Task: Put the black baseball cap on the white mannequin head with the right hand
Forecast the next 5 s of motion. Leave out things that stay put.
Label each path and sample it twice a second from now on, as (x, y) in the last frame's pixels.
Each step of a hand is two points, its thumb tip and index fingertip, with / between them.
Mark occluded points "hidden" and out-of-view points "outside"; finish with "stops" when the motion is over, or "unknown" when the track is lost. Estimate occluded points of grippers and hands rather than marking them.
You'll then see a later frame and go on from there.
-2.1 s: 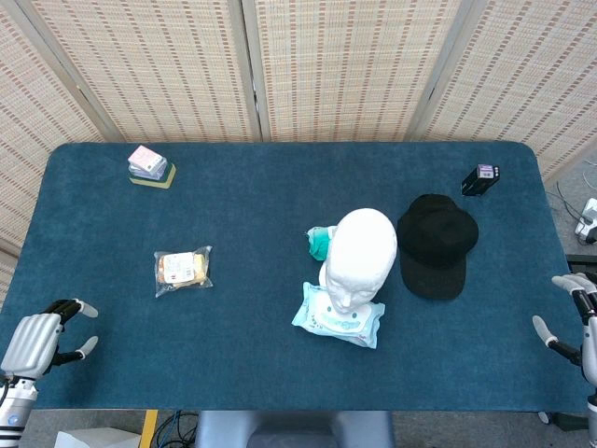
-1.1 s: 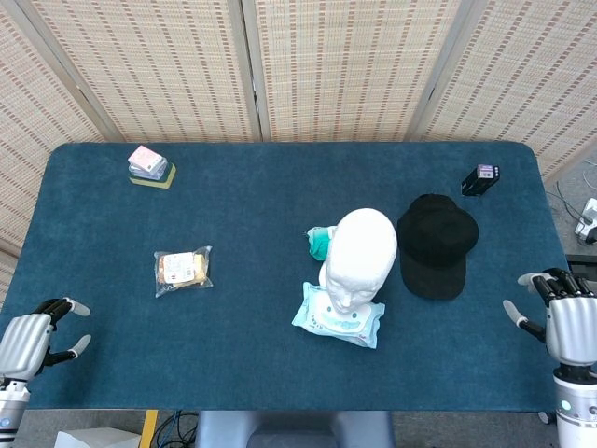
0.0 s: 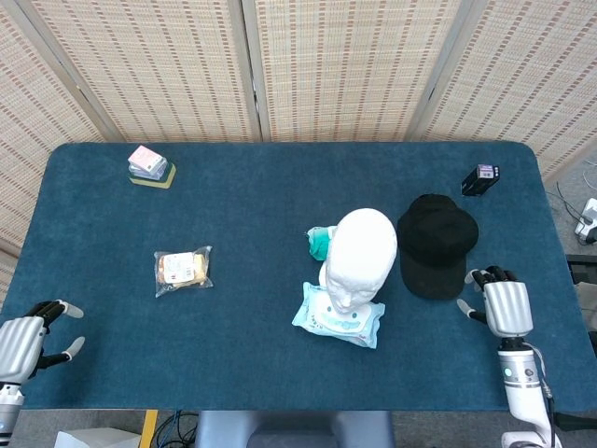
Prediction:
black baseball cap: (437, 245) (437, 245) (437, 245) (437, 245) (437, 242) (439, 235) (441, 228) (444, 220) (447, 217) (450, 217) (452, 216)
right hand: (458, 301)/(465, 282) (447, 302)/(452, 284) (436, 303)/(440, 284) (432, 301)/(437, 281) (433, 297)/(439, 276) (438, 289)/(442, 267) (441, 279)/(446, 261) (448, 268)/(451, 256) (454, 263)/(456, 253) (462, 256)/(465, 248) (474, 245)/(479, 237)

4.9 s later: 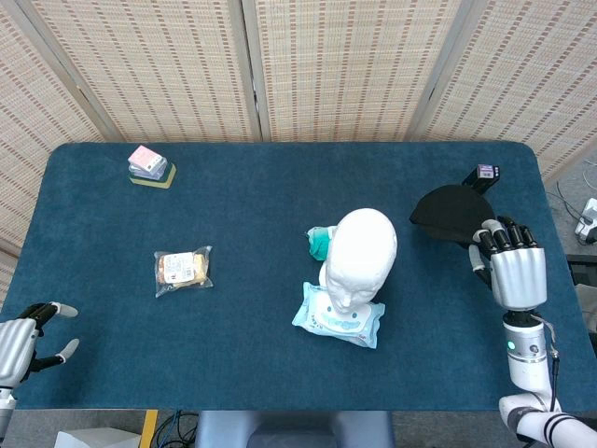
black baseball cap: (451, 215) (453, 219) (457, 202) (431, 171) (392, 178) (373, 199) (372, 218) (367, 233) (362, 249) (362, 249) (363, 266)
right hand: (471, 246)/(476, 239) (486, 237)/(490, 229) (489, 224)/(493, 214) (453, 201)/(456, 190) (410, 208)/(408, 199) (390, 233)/(385, 224) (387, 257)/(382, 247) (378, 276)/(373, 267) (368, 297)/(363, 288) (361, 309)/(356, 301) (352, 327)/(347, 319)

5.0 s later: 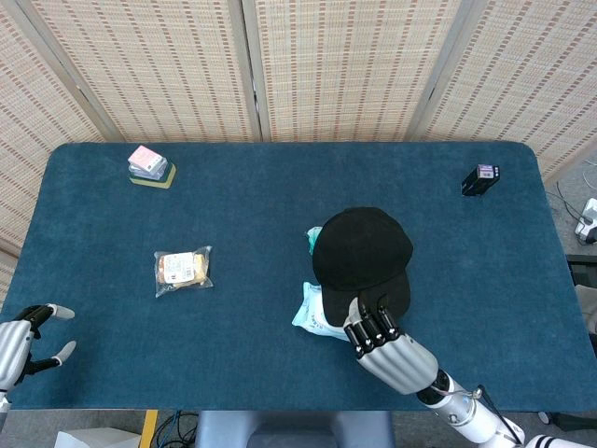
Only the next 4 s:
right hand: (352, 327)/(347, 319) (348, 334)/(343, 327) (351, 329)/(347, 317) (354, 332)/(343, 307) (396, 330)/(382, 298) (437, 326)/(426, 291) (477, 319)/(471, 284) (499, 317)/(498, 283) (507, 321)/(506, 287)

